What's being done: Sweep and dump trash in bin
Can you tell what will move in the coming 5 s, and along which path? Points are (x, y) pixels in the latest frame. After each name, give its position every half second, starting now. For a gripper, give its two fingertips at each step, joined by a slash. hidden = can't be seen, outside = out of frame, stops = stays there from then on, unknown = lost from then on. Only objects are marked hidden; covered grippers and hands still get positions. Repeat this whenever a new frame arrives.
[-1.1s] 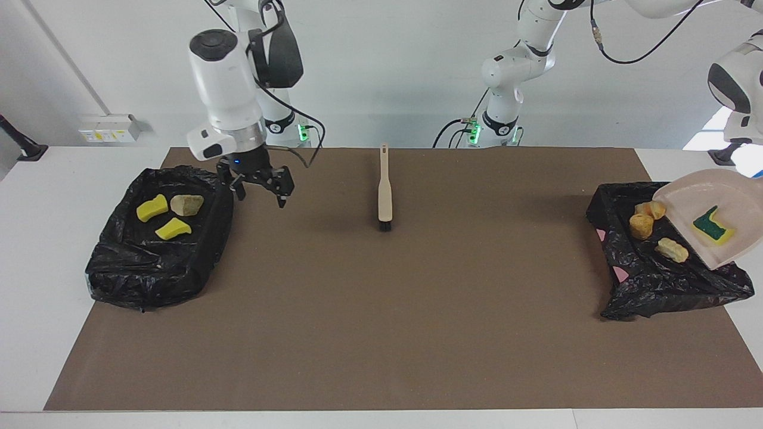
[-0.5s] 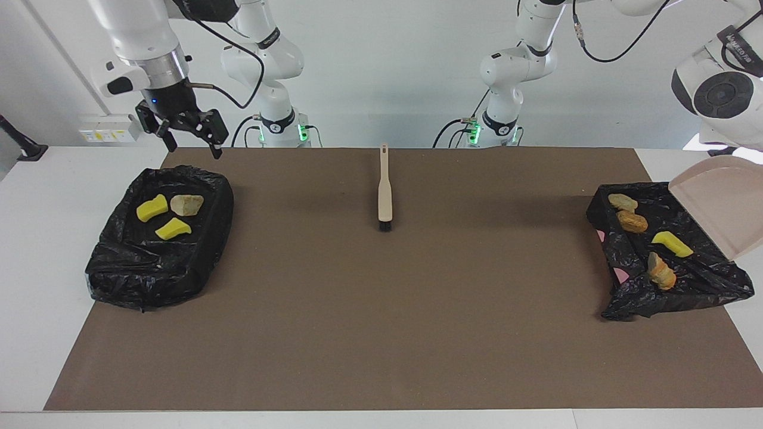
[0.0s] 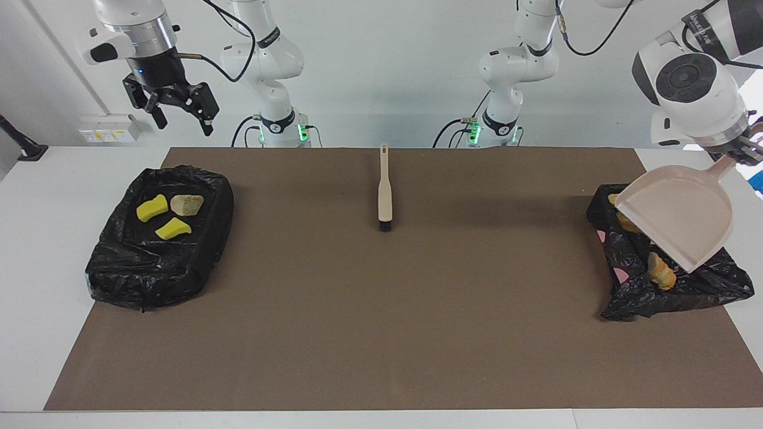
beige dustpan: (681, 212) (614, 231) (544, 242) (465, 248) (419, 282) (400, 297) stops
robot's left gripper: (729, 152)/(743, 160) (630, 175)/(645, 179) (543, 185)/(557, 186) (455, 191)/(468, 192) (396, 235)/(407, 236) (388, 246)/(401, 246) (401, 245)/(435, 244) (465, 235)/(503, 235) (533, 213)/(573, 215) (580, 183)/(621, 186) (583, 157)/(623, 160)

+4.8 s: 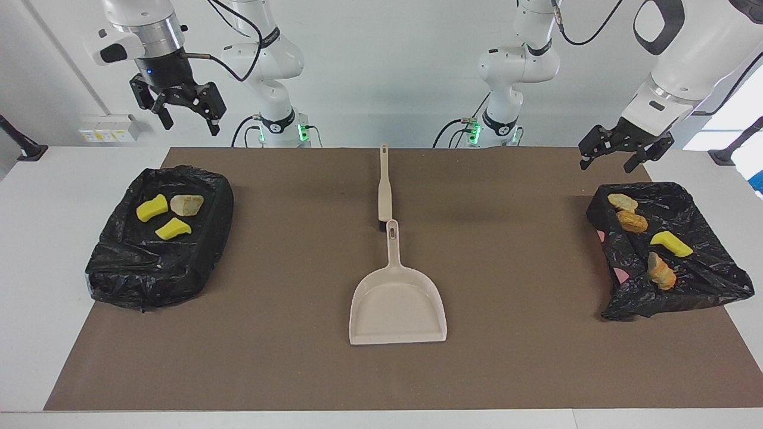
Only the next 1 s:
robot's left gripper: (585, 166)/(626, 169) (584, 149)/(625, 153) (582, 148)/(623, 152)

